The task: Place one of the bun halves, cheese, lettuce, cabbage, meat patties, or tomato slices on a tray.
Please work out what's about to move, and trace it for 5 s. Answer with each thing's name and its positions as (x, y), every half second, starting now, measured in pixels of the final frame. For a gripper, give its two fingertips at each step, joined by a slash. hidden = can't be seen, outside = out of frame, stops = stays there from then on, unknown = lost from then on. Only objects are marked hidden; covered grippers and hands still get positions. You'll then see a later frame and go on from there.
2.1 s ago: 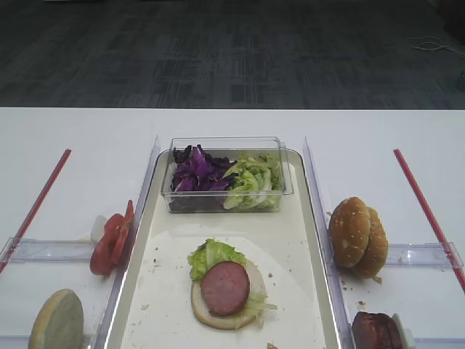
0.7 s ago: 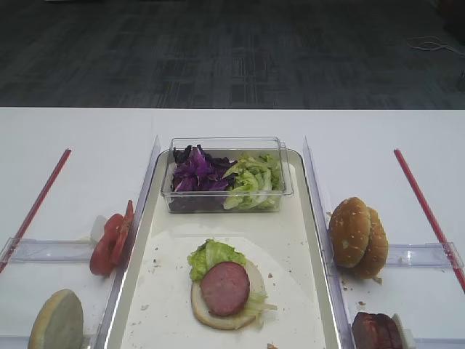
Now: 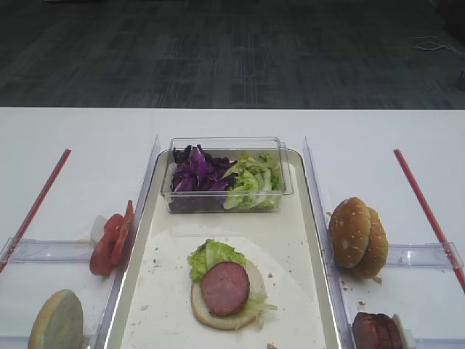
robot's left gripper: outside outside outside outside outside outside/(2, 169) outside/(28, 155) (22, 136)/(52, 136) (32, 138)/(60, 138) (66, 139)/(94, 139) (121, 139)/(148, 139)

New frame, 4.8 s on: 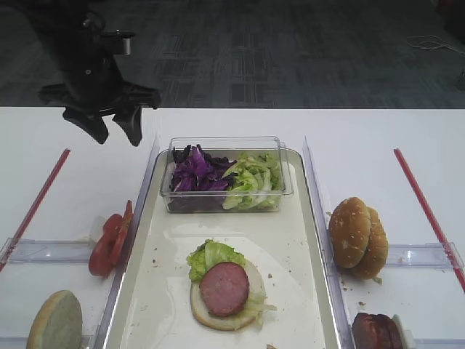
purple cabbage strip: (199, 164) (199, 164) (199, 164) (199, 164) (199, 164) (199, 164) (199, 164) (198, 166) (196, 165) (193, 158) (183, 162)
robot's left gripper: (108, 139)/(135, 140) (137, 139)/(164, 140) (146, 138)/(172, 139) (156, 135)/(182, 135) (182, 150)/(205, 151) (188, 158)/(210, 159) (197, 171)/(215, 171) (198, 175)/(212, 175) (200, 174)/(204, 174) (199, 164)/(203, 164) (199, 146)/(203, 146)

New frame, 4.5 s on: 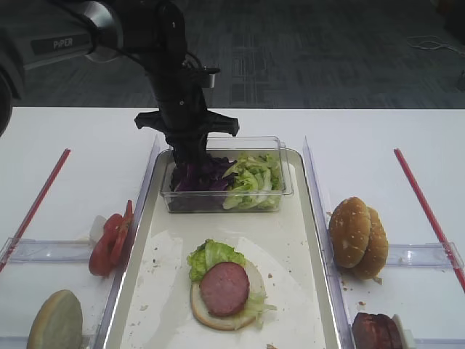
purple cabbage strip: (193, 158) (183, 162) (173, 167) (158, 183) (156, 219) (177, 244) (203, 258) (214, 264) (217, 278) (219, 276) (218, 281)
robot's left gripper: (199, 163)/(203, 164) (199, 146)/(203, 146) (189, 161)/(193, 162) (164, 182)/(169, 183) (151, 222)/(155, 223) (183, 240)/(188, 242) (209, 254)/(213, 258) (228, 262)/(231, 265) (231, 276)/(234, 280) (234, 274)/(237, 278) (231, 280)/(234, 284)

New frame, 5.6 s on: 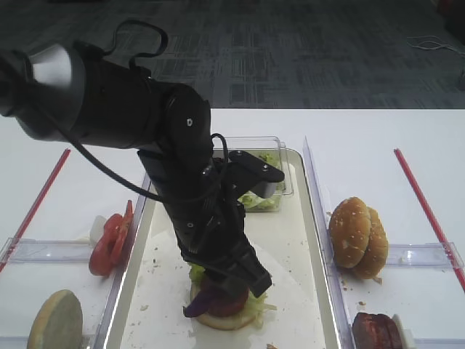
robot's left gripper: (223, 277)/(239, 292) (227, 258)/(252, 275) (224, 227)/(250, 245) (210, 213)/(236, 228) (169, 185)/(194, 194) (97, 157)/(123, 160) (31, 147)/(59, 148) (13, 147)/(41, 148) outside/(20, 181) outside outside

